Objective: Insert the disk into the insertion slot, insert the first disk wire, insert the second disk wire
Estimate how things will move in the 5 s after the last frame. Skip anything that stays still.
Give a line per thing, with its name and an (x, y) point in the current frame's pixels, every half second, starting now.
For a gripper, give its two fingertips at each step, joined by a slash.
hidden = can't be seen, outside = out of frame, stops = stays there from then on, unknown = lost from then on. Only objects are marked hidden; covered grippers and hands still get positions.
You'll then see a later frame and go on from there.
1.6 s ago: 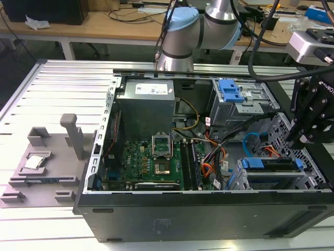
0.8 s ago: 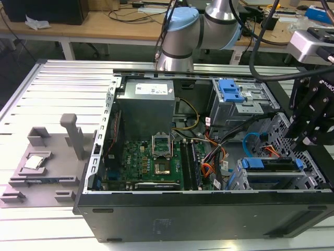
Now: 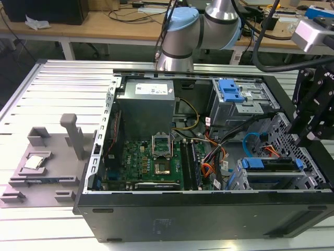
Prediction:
blue SATA cable with black connector: (253, 140) (253, 140) (253, 140) (253, 140) (253, 140) (253, 140) (253, 141) (253, 141) (255, 143) (257, 145) (259, 146)
gripper: (297, 126)/(304, 137) (296, 126)/(304, 137) (289, 125)/(297, 135) (277, 124)/(283, 133) (269, 127)/(275, 137) (266, 129)/(272, 139) (268, 132)/(270, 136) (268, 133)/(270, 135) (271, 138)/(273, 141) (275, 143)/(276, 146) (277, 146)/(278, 149)

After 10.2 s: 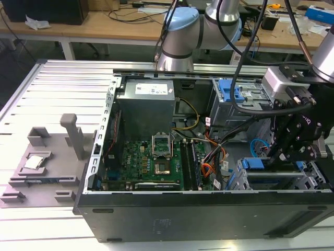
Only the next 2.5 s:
gripper: (278, 151)/(280, 154) (280, 145)/(284, 151) (285, 139)/(288, 144) (292, 134)/(292, 135) stops

